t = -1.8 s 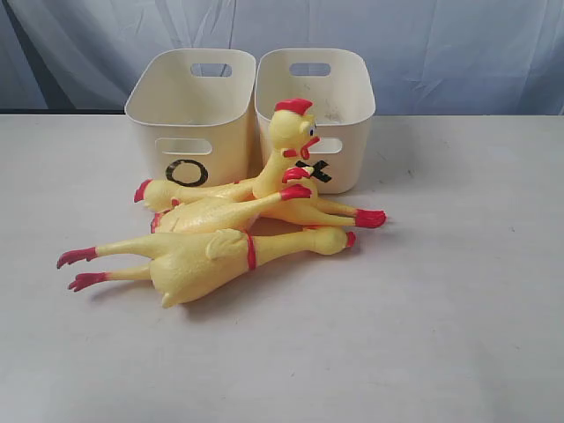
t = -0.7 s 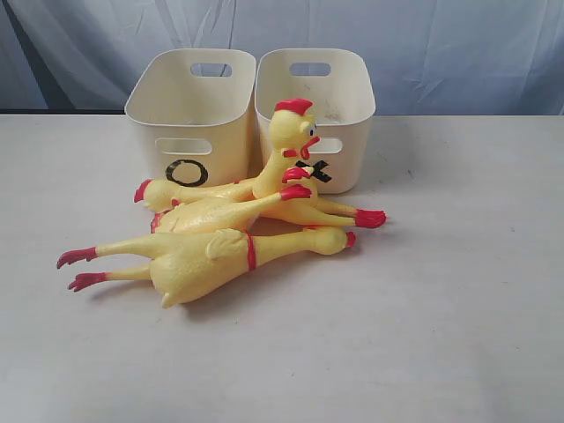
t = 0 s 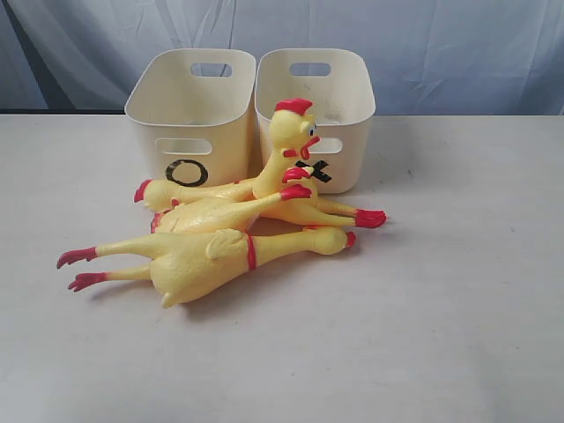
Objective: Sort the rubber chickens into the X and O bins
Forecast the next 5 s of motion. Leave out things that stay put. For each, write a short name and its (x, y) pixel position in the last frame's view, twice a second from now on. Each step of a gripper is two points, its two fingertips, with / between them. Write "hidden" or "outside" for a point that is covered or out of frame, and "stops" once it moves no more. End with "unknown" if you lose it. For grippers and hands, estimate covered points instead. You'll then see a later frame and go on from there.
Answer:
robot's right gripper: outside outside outside outside outside (516, 249)/(516, 249) (454, 283)/(454, 283) (408, 223)/(408, 223) (287, 158)/(339, 113) (275, 157)/(330, 109) (264, 151)/(317, 110)

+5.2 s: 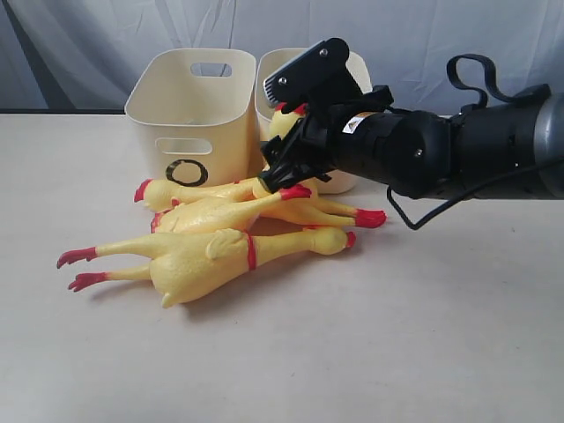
detached rubber chicken head: (284, 148) (285, 138) (285, 128) (295, 70) (305, 12) (314, 47) (323, 82) (313, 135) (312, 138) (312, 138) hidden
robot's right gripper: (265, 150)/(315, 113) (278, 141)/(301, 125) (280, 114)/(300, 100) (291, 33)/(315, 19) outside (327, 2)/outside (314, 30)/(338, 25) (295, 24)/(355, 11) (207, 68)/(264, 47) (226, 162)/(249, 137) (260, 224)/(262, 176)

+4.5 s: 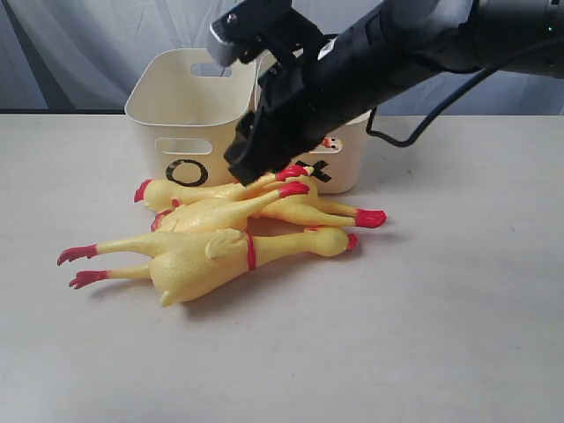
headless rubber chicken body: (220, 211) (220, 211) (220, 211) (220, 211) (220, 211) (221, 212) (207, 173) (181, 72) (282, 42) (288, 62) (293, 82)
robot's right gripper: (226, 162)/(249, 137) (260, 224)/(262, 176) (266, 229)/(255, 185) (261, 225)/(252, 192) (261, 212)/(256, 195) (262, 208)/(259, 197) (257, 158)/(256, 146) (230, 92)/(238, 81) (297, 65)/(306, 64) (307, 51)/(316, 48) (304, 66)/(341, 55)

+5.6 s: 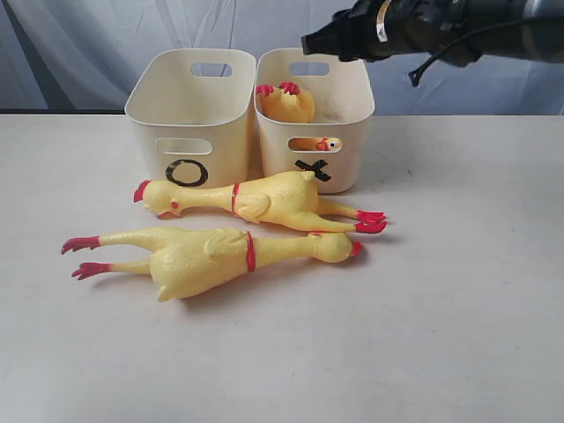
robot's left gripper: outside outside outside outside outside outside outside outside (5, 35)/(5, 35) (2, 24)/(3, 24) outside
robot's right gripper: (339, 35)/(365, 28) (459, 7)/(459, 7) (482, 51)/(483, 51) outside outside outside outside outside outside stops

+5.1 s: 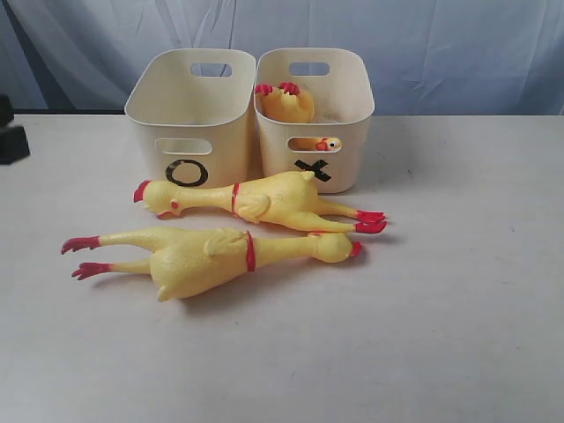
whole yellow rubber chicken: (211, 257) (211, 257) (211, 257) (211, 257) (211, 257) (211, 257) (209, 258) (198, 262) (191, 228) (187, 166) (155, 93)
robot's left gripper: (4, 99)/(4, 99) (100, 127)/(100, 127) (182, 156)/(189, 165) (272, 165)/(286, 195) (284, 210)/(293, 238) (277, 221)/(282, 250) (280, 246)/(283, 273) (270, 255)/(272, 276) (261, 230)/(265, 250) (260, 103)/(272, 123) (220, 21)/(237, 40)

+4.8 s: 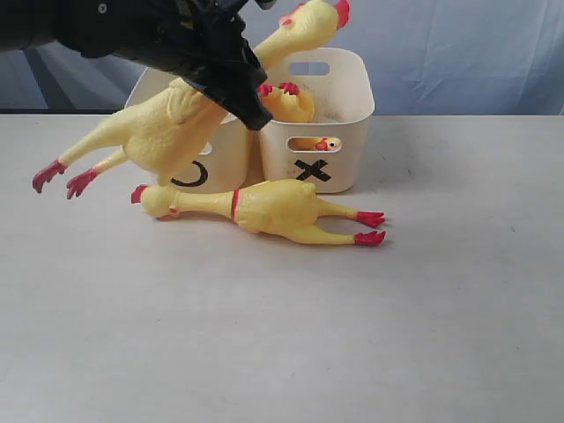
whole yellow rubber chicken: (187, 113) (107, 63) (79, 44) (51, 16) (56, 4) (79, 3) (101, 2) (130, 3) (170, 6) (188, 31) (195, 51)
robot's left gripper: (249, 58)/(263, 78) outside outside outside outside outside outside outside outside outside outside

